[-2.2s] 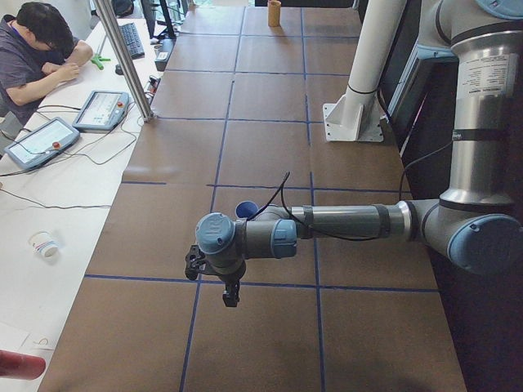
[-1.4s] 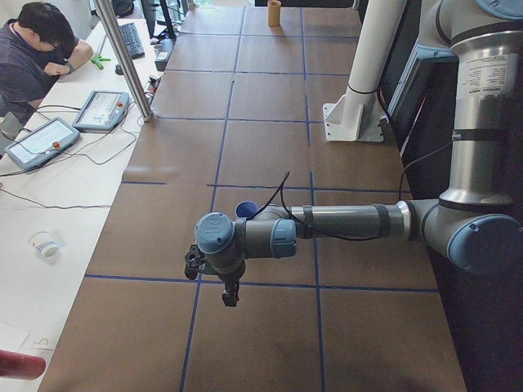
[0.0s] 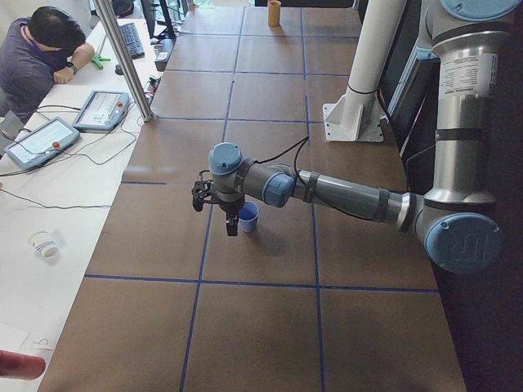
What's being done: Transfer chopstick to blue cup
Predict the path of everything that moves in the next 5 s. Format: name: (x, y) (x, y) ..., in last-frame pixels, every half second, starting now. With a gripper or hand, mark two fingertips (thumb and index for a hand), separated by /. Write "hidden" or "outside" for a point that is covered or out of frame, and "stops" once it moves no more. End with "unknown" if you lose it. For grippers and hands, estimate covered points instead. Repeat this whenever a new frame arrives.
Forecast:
blue cup: (248, 216) (248, 216) (248, 216) (248, 216) (244, 175) (241, 131) (242, 108) (248, 108) (253, 108) stops
robot's left gripper: (235, 233)/(236, 209) (242, 233)/(242, 210) (247, 235)/(247, 213) (249, 229)/(248, 219) (248, 198)/(248, 197) (234, 134)/(234, 133) (248, 106)/(247, 105) (252, 110)/(252, 110) (257, 112)/(256, 111) (258, 112)/(258, 112) (260, 116)/(258, 109)

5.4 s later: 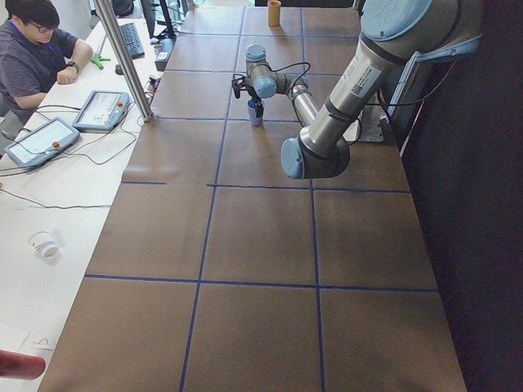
hand on the left: (72, 71)/(74, 78) (70, 47)/(74, 52) (83, 53)/(89, 56) (99, 62)/(107, 63) stops
robot's left gripper: (259, 117)/(255, 103) (256, 110)/(251, 95) (252, 113)/(247, 97) (252, 114)/(246, 98) (252, 114)/(247, 98) (252, 116)/(247, 100) (253, 118)/(247, 102) (253, 121)/(248, 105) stops
robot's right gripper: (258, 1)/outside (257, 1)/outside outside outside outside outside (270, 2)/outside (269, 2)/outside (267, 1)/(267, 0) outside outside

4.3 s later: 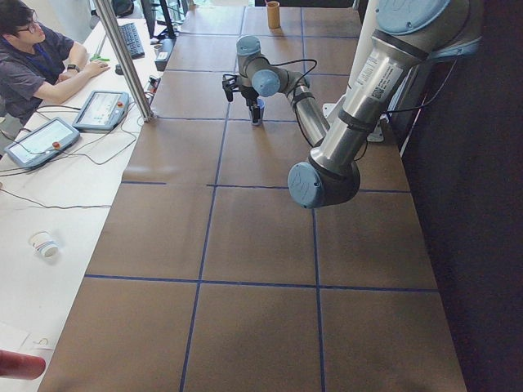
pink chopstick: hidden hidden hidden hidden (248, 4) (247, 35) (247, 66) (247, 83) (248, 100) stops
hand on the right: (60, 75)/(59, 81) (59, 76)/(57, 82) (57, 70)/(55, 74) (53, 49)/(49, 48) (49, 28)/(44, 22) (49, 25)/(44, 19) (49, 25)/(44, 19) (46, 21)/(41, 16) (44, 18)/(38, 13) (46, 14)/(40, 7) (48, 10)/(42, 2)
robot's left gripper: (255, 123)/(250, 107) (256, 121)/(251, 105) (257, 120)/(251, 105) (257, 121)/(252, 105) (244, 138)/(243, 121) (222, 188)/(229, 170) (206, 241)/(217, 219) (205, 249)/(217, 226) (206, 249)/(217, 227) (207, 255)/(218, 231) (210, 255)/(219, 229)
robot's right gripper: outside outside outside outside outside (237, 21)/(237, 21) (239, 52)/(239, 51) (240, 74)/(240, 73) (243, 81)/(243, 78) (242, 60)/(242, 51) (243, 29)/(240, 20)

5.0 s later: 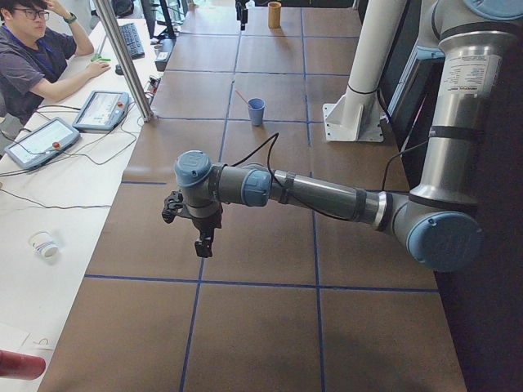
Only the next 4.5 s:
hand on the right: (47, 10)/(42, 2) (55, 17)/(49, 13) (61, 24)/(55, 22) (61, 19)/(54, 14) (60, 13)/(52, 5) (61, 10)/(54, 1) (62, 9)/(56, 1) (63, 9)/(57, 3) (66, 20)/(61, 19) (68, 27)/(63, 29)
robot's left gripper: (210, 255)/(218, 229) (216, 263)/(224, 237) (223, 280)/(228, 252) (227, 303)/(232, 272) (229, 297)/(233, 267) (230, 293)/(235, 263) stops
robot's right gripper: (243, 31)/(239, 22) (248, 12)/(246, 5) (255, 10)/(255, 4) (258, 9)/(259, 3) (261, 9)/(263, 4) (264, 10)/(266, 4) (262, 5)/outside stops

